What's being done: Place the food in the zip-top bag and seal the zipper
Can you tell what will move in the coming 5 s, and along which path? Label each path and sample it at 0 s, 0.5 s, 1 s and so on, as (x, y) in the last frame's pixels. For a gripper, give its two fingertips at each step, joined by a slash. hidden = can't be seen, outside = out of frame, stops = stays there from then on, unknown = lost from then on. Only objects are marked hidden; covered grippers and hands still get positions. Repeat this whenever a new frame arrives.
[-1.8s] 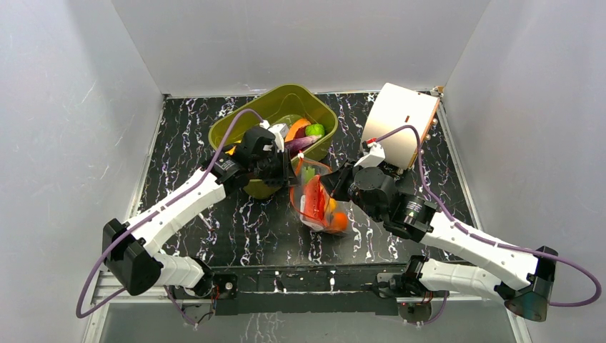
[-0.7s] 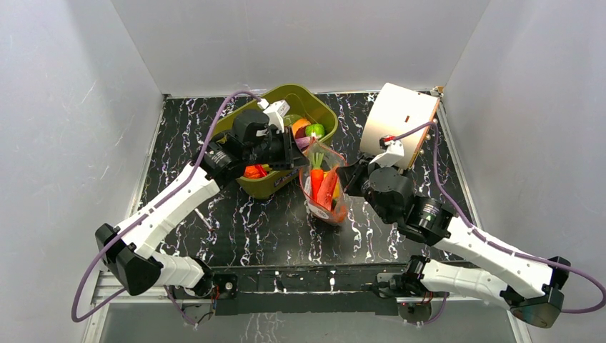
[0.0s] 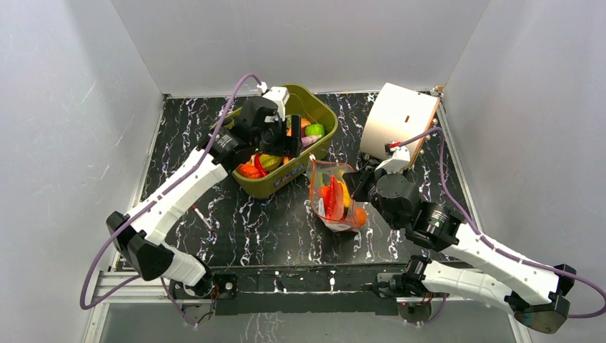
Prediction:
clear zip-top bag with red zipper: (336, 197) (339, 199) (341, 200) (341, 201) (341, 201) (343, 202) (342, 202) (339, 202) (336, 202) (330, 203) (323, 202)
yellow-orange bell pepper: (239, 158) (239, 158) (239, 158) (243, 159) (249, 162) (249, 160) (248, 151) (251, 144) (264, 143) (285, 158) (304, 178)
robot's left gripper: (281, 143)/(302, 147) (250, 131)/(266, 132) (235, 141)/(256, 143) (229, 153)/(249, 154) (239, 153)/(252, 153) (243, 153)/(256, 153) (242, 147)/(255, 147) (242, 137)/(255, 137) (247, 129)/(260, 129) (268, 138)/(276, 137) (294, 162)/(299, 160)
robot's right gripper: (345, 174)/(345, 174) (347, 178)/(347, 178) (350, 178)/(350, 178) (351, 178)/(351, 178) (351, 178)/(351, 178) (349, 180)/(349, 180) (350, 180)/(350, 180) (346, 179)/(346, 179) (340, 179)/(340, 179) (332, 179)/(332, 179) (324, 177)/(324, 177)

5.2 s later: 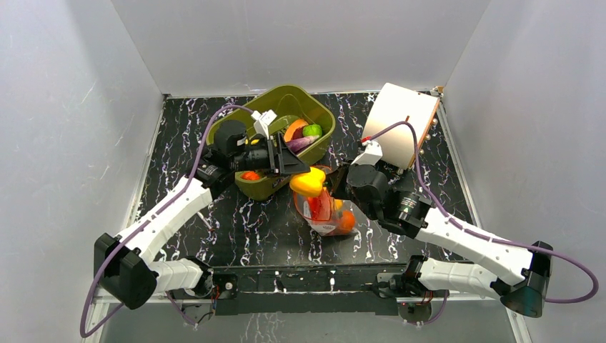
clear zip-top bag with red zipper: (322, 202) (319, 201) (316, 199) (316, 199) (315, 202) (314, 215) (312, 222) (305, 227) (304, 227) (308, 223) (308, 223)
yellow-orange bell pepper: (308, 182) (307, 193) (310, 194) (318, 197) (323, 201) (323, 212) (320, 219) (314, 225) (315, 223) (319, 220) (319, 220)
robot's left gripper: (304, 172)/(310, 171) (303, 182)/(312, 182) (306, 182)/(316, 181) (303, 168)/(314, 173) (276, 161)/(283, 179) (278, 198)/(277, 217) (280, 213)/(280, 213) (282, 210)/(282, 210) (293, 200)/(293, 200) (297, 195)/(297, 195) (297, 195)/(297, 195)
robot's right gripper: (324, 177)/(324, 177) (322, 175)/(322, 175) (320, 174)/(320, 174) (323, 175)/(323, 175) (320, 177)/(320, 177) (316, 193)/(316, 193) (312, 198)/(312, 198) (313, 198)/(315, 195) (310, 190)/(315, 183) (296, 183)/(297, 181) (290, 185)/(291, 181)

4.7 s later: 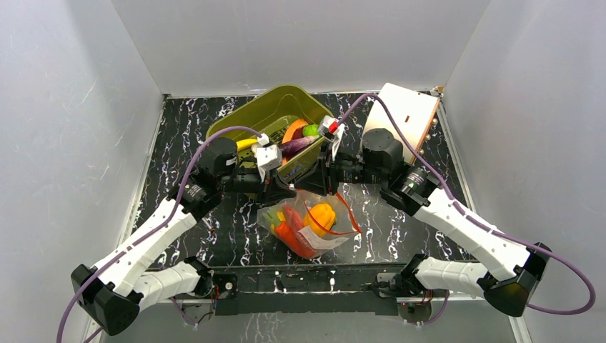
robot's left gripper: (297, 195)/(297, 195) (297, 195)/(297, 195) (298, 195)/(298, 195) (298, 195)/(298, 195) (300, 194)/(300, 194) (300, 193)/(300, 193) (299, 191)/(299, 191) (298, 190)/(298, 190) (298, 183)/(298, 204) (301, 191)/(300, 198) (298, 189)/(298, 189)
robot's right gripper: (295, 184)/(296, 181) (289, 185)/(290, 182) (289, 187)/(290, 184) (291, 187)/(291, 187) (294, 186)/(295, 185) (298, 188)/(299, 187) (302, 189)/(303, 188) (309, 192)/(309, 191) (308, 197)/(308, 196) stops

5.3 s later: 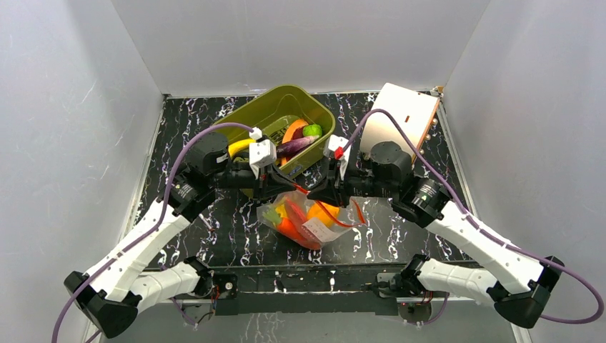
clear zip-top bag with red zipper: (308, 218) (307, 211) (307, 208) (307, 202) (308, 197) (312, 196) (320, 206) (328, 217) (334, 212) (338, 206) (344, 203)
yellow-orange bell pepper: (323, 212) (321, 208) (324, 202) (325, 196) (326, 190) (330, 188) (339, 197) (347, 205) (350, 205) (352, 205) (360, 200)
robot's left gripper: (297, 186)/(297, 186) (289, 176)/(289, 176) (280, 167)/(280, 167) (270, 153)/(270, 153) (265, 149)/(265, 149) (268, 151)/(268, 151) (291, 171)/(291, 171) (302, 191)/(302, 191) (307, 174)/(312, 181) (300, 151)/(312, 164) (277, 143)/(298, 161)
robot's right gripper: (308, 194)/(308, 193) (317, 195)/(317, 194) (331, 201)/(331, 200) (338, 205)/(339, 204) (348, 205)/(349, 205) (356, 198)/(357, 197) (370, 196)/(371, 195) (365, 206)/(365, 206) (378, 191)/(379, 191) (382, 190)/(382, 190) (384, 186)/(398, 191)

